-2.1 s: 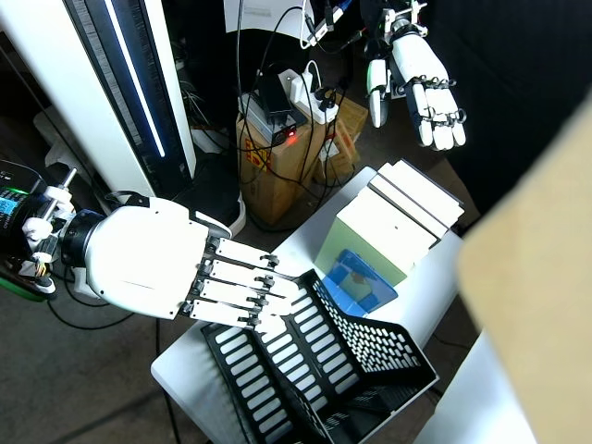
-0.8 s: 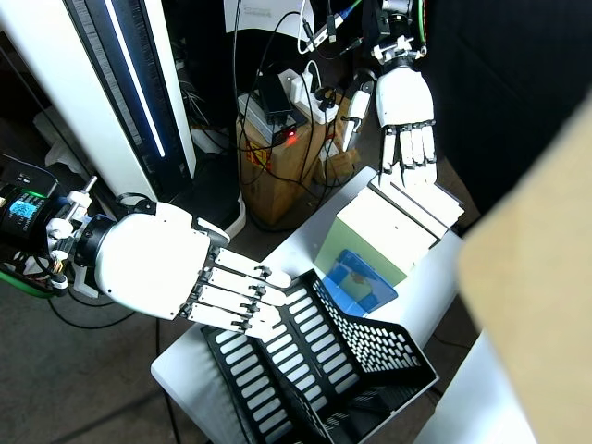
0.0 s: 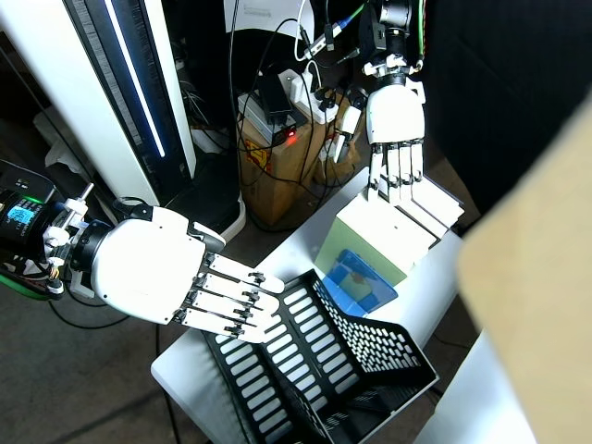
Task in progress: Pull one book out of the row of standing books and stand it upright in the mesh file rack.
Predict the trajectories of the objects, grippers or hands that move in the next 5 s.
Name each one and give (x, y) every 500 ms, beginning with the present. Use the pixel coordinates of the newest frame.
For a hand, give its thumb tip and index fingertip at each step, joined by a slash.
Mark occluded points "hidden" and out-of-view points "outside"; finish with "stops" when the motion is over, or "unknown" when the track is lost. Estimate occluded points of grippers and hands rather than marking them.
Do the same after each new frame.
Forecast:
beige paperback book: (383, 233) (378, 229) (364, 219) (352, 211) (349, 208) stops
left white robot hand: (224, 244)/(283, 287) (224, 244)/(283, 287) (225, 243)/(284, 286) (225, 243)/(282, 287) (223, 231)/(286, 268) (258, 198)/(306, 212) (294, 164)/(327, 156) (310, 168)/(349, 145) (311, 174)/(357, 150) (313, 179)/(364, 155) (311, 179)/(366, 157)
right white robot hand: (335, 161)/(372, 200) (322, 159)/(362, 191) (301, 133)/(334, 178) (280, 117)/(309, 162) (295, 110)/(321, 155) (336, 113)/(372, 147) (378, 116)/(424, 139) (390, 116)/(436, 136) (396, 111)/(439, 130) (401, 105)/(442, 125) (402, 105)/(443, 123)

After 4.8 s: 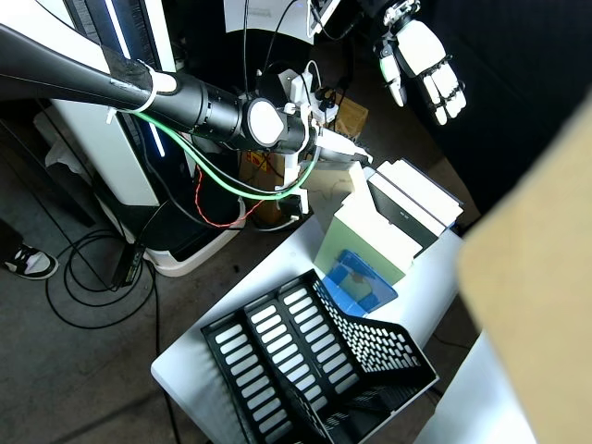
beige paperback book: (347, 207) (347, 208) (346, 207) (346, 206) (346, 204) (342, 191) (337, 172) (334, 151) (359, 143) (351, 164) (340, 203)
left white robot hand: (312, 179)/(366, 155) (311, 179)/(366, 159) (307, 180)/(354, 162) (307, 180)/(350, 162) (307, 180)/(345, 163) (300, 164)/(340, 146) (298, 145)/(344, 127) (302, 130)/(350, 119) (319, 121)/(382, 107) (319, 152)/(377, 133) (314, 196)/(369, 176)

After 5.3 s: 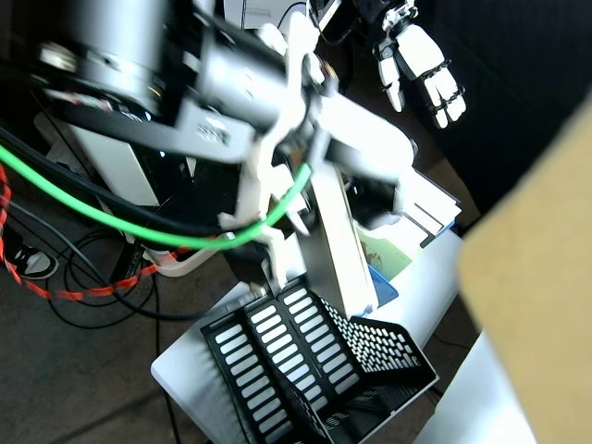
beige paperback book: (330, 245) (321, 324) (334, 342) (346, 360) (355, 376) (352, 380) (351, 377) (349, 371) (348, 366) stops
left white robot hand: (307, 234)/(361, 218) (304, 307)/(359, 309) (320, 325)/(372, 330) (335, 342)/(385, 351) (347, 357)/(394, 369) (341, 362)/(389, 371) (325, 343)/(399, 346) (308, 318)/(412, 313) (290, 293)/(425, 280) (287, 273)/(420, 261) (287, 255)/(411, 245)
right white robot hand: (399, 111)/(442, 128) (395, 114)/(438, 130) (392, 117)/(435, 135) (388, 121)/(432, 139) (386, 124)/(429, 143) (385, 126)/(428, 145) (384, 126)/(427, 145) (384, 126)/(426, 145) (383, 126)/(426, 144) (387, 121)/(431, 138) (392, 116)/(439, 131)

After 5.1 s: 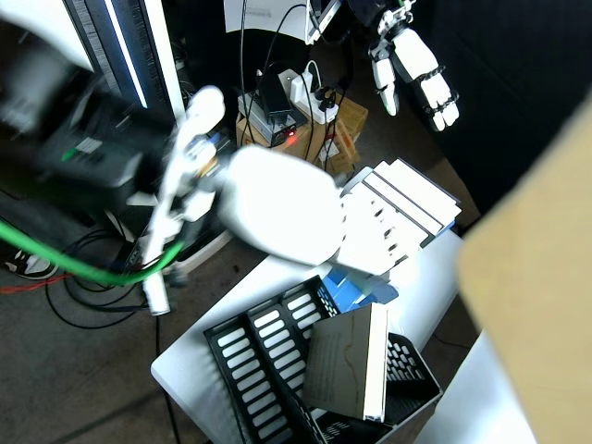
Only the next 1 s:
left white robot hand: (287, 252)/(409, 242) (262, 238)/(363, 249) (237, 224)/(316, 255)
right white robot hand: (393, 115)/(440, 130) (384, 114)/(433, 132) (375, 114)/(426, 134)

